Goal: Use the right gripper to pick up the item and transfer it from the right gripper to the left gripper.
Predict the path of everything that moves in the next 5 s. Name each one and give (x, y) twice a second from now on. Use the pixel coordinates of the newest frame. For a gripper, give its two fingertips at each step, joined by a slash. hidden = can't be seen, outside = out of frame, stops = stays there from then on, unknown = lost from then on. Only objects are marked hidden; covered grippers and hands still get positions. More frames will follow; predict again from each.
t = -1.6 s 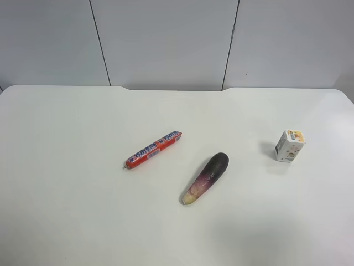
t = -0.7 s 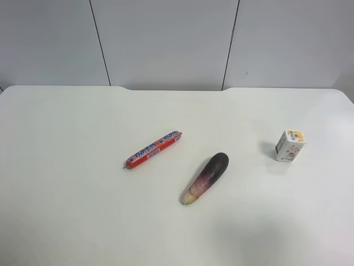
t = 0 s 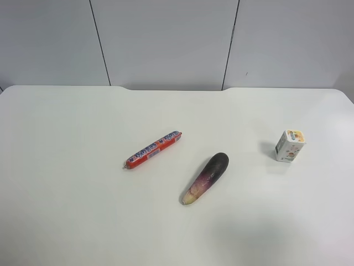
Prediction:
small white printed carton: (290, 146) (290, 146) (290, 146) (290, 146) (290, 146) (290, 146) (290, 146) (290, 146) (287, 146) (291, 141) (286, 114)
right gripper: outside outside (313, 109)/(353, 109) (296, 124)/(343, 125) (278, 138)/(324, 138) (272, 143)/(317, 143) (270, 143)/(314, 143) (271, 146)/(310, 146) (277, 148)/(300, 148) (281, 143)/(303, 143) (276, 116)/(301, 115)

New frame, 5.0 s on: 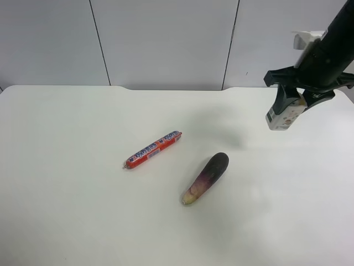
small white printed carton: (286, 112) (237, 109) (187, 107) (158, 103) (141, 97) (128, 94) (116, 101) (94, 112) (92, 111) (93, 108) (94, 104)
left gripper: outside outside outside outside outside (39, 168)/(7, 110) (61, 154)/(31, 96) (81, 158)/(58, 96) (96, 151)/(76, 99) (98, 139)/(81, 99) (98, 134)/(82, 101)
right gripper: (276, 114)/(301, 112) (229, 112)/(251, 110) (181, 110)/(202, 108) (151, 104)/(174, 104) (132, 96)/(161, 99) (117, 90)/(149, 96) (105, 95)/(137, 104) (81, 107)/(115, 116) (79, 106)/(114, 115) (76, 106)/(117, 115) (69, 107)/(124, 117)

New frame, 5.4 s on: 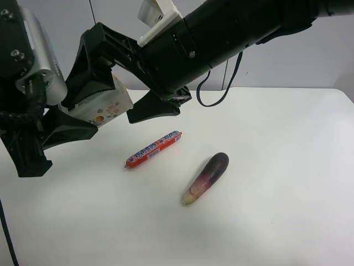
small white printed carton: (96, 101) (96, 101) (96, 101) (96, 101) (96, 101) (96, 101) (96, 100) (96, 99) (99, 101) (98, 112) (80, 126)
left gripper: (97, 130)/(82, 101) (97, 130)/(82, 101) (97, 130)/(82, 101) (97, 130)/(82, 101) (97, 130)/(82, 101) (97, 130)/(82, 101) (98, 129)/(82, 101) (98, 128)/(82, 100) (101, 129)/(86, 101) (100, 136)/(85, 112) (86, 145)/(69, 128)
right gripper: (65, 108)/(129, 119) (60, 96)/(133, 112) (118, 132)/(180, 124) (205, 135)/(262, 118) (288, 149)/(350, 139) (350, 216)/(353, 216) outside outside outside outside outside

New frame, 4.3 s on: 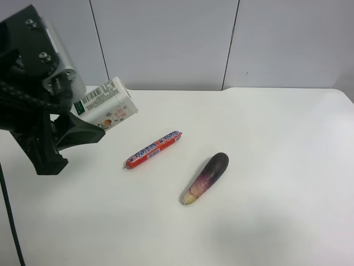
small white printed carton: (105, 106) (86, 121) (68, 136) (50, 150) (49, 155) (49, 160) stops
left gripper: (105, 132)/(91, 106) (91, 142)/(75, 122) (77, 151)/(58, 138) (63, 160)/(41, 154) (59, 155)/(25, 150) (54, 148)/(9, 146) outside outside outside outside outside

